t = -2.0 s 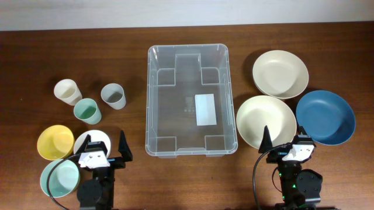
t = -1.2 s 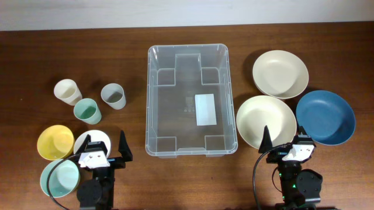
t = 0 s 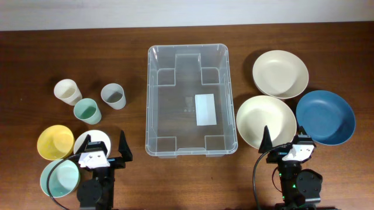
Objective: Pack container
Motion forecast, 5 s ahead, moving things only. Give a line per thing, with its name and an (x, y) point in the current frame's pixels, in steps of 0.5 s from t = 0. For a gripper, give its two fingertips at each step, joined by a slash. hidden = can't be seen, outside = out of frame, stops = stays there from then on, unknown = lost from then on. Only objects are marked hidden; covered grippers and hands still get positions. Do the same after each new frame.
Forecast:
dark blue bowl: (325, 117) (325, 117) (325, 117) (325, 117) (325, 117) (325, 117) (325, 117) (325, 117) (324, 115) (307, 98) (278, 71)
robot's left gripper: (90, 135)/(122, 131) (86, 133)/(119, 128) (86, 134)/(117, 127) (82, 121)/(115, 112) (81, 104)/(116, 97) stops
robot's right gripper: (267, 127)/(299, 128) (267, 127)/(299, 128) (269, 127)/(298, 132) (291, 111)/(322, 124) (331, 100)/(352, 124) (356, 120)/(368, 147) (335, 124)/(345, 146) (335, 131)/(339, 141) (337, 135)/(338, 137) (335, 138)/(335, 138) (356, 91)/(356, 91)

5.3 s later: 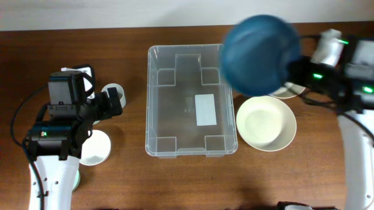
dark blue bowl: (261, 55) (209, 67) (191, 78) (192, 93) stops
large beige bowl: (280, 74) (280, 74) (280, 74) (280, 74) (280, 74) (280, 74) (279, 73) (278, 73) (276, 72) (240, 35) (193, 76)
robot's left gripper: (81, 101)/(116, 95) (26, 113)/(61, 94) (26, 113)/(60, 93) (26, 113)/(60, 93) (27, 113)/(61, 93) (27, 114)/(61, 94) (29, 114)/(63, 95) stops
robot's right gripper: (284, 65)/(284, 65) (229, 56)/(229, 56) (215, 72)/(215, 72) (212, 72)/(216, 71) (290, 28)/(313, 37) (304, 78)/(322, 93) (293, 82)/(307, 95) (295, 87)/(297, 88) (295, 86)/(295, 86) (267, 42)/(267, 42) (220, 73)/(222, 73)

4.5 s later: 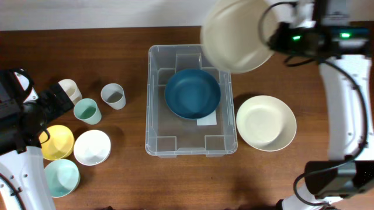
large beige bowl: (240, 35) (193, 76) (193, 84) (193, 91) (193, 94) (193, 94) (193, 94) (193, 94) (193, 94) (193, 94) hidden
large cream bowl: (266, 123) (266, 123) (266, 123) (266, 123) (266, 123) (265, 122) (265, 117) (267, 105) (271, 56) (206, 70) (191, 86)
robot's right gripper: (267, 42)/(267, 42) (220, 73)/(222, 73) (247, 49)/(271, 55) (342, 80)/(364, 107) (301, 123)/(322, 147) (277, 121)/(293, 142) (273, 128)/(279, 135) (277, 131)/(277, 131) (303, 68)/(303, 69) (221, 73)/(221, 73) (214, 82)/(221, 82)

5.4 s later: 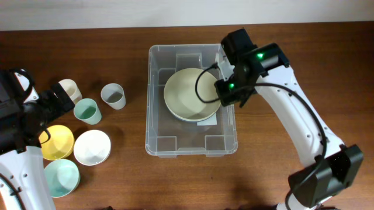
large cream bowl: (193, 94) (193, 94) (193, 94) (190, 88) (189, 86) stops
cream cup: (68, 92) (68, 92) (68, 92) (68, 92) (68, 92) (68, 92) (68, 92) (68, 92) (68, 92) (68, 93) (67, 84)
robot's left gripper: (32, 114)/(65, 95) (32, 114)/(65, 95) (32, 114)/(65, 95) (32, 114)/(65, 95) (32, 115)/(65, 96) (32, 115)/(65, 96) (47, 97)/(78, 84) (27, 80)/(56, 66) (37, 110)/(60, 95) (55, 101)/(60, 97) (57, 95)/(57, 95)
robot's right gripper: (224, 99)/(224, 99) (206, 124)/(206, 124) (204, 125)/(204, 125) (199, 121)/(199, 121) (205, 119)/(205, 119) (235, 57)/(251, 55) (308, 77)/(328, 87) (307, 79)/(327, 88) (304, 81)/(323, 90) stops

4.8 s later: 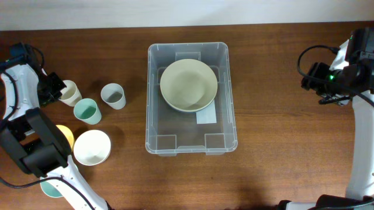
cream cup: (68, 93) (65, 66) (150, 80) (216, 114) (215, 126) (215, 127) (215, 129) stops
robot's left gripper: (59, 97)/(59, 97) (46, 71)/(46, 71) (149, 65)/(149, 65) (207, 106)/(207, 106) (206, 119)/(206, 119) (206, 121)/(206, 121) (204, 126)/(205, 126) (190, 124)/(213, 127) (89, 84)/(117, 72) (60, 120)/(82, 104) (68, 121)/(89, 108)

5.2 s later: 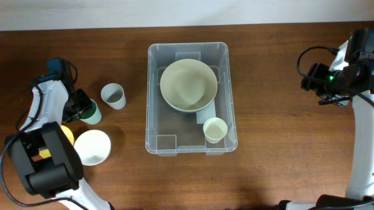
green cup: (88, 111) (80, 96) (117, 84) (201, 102) (220, 123) (218, 127) stops
grey cup: (113, 96) (113, 96) (113, 96) hidden (113, 96) (113, 96) (113, 96) (112, 92) (110, 87) (146, 93) (220, 109)
robot's left gripper: (75, 118)/(86, 111) (79, 113)/(79, 112) (93, 77)/(94, 77) (205, 105)/(206, 105) (212, 118)/(212, 118) (198, 115)/(220, 121) (93, 80)/(121, 70) (87, 104)/(111, 93) (105, 107)/(105, 107) (132, 77)/(133, 77) (217, 112)/(217, 112)

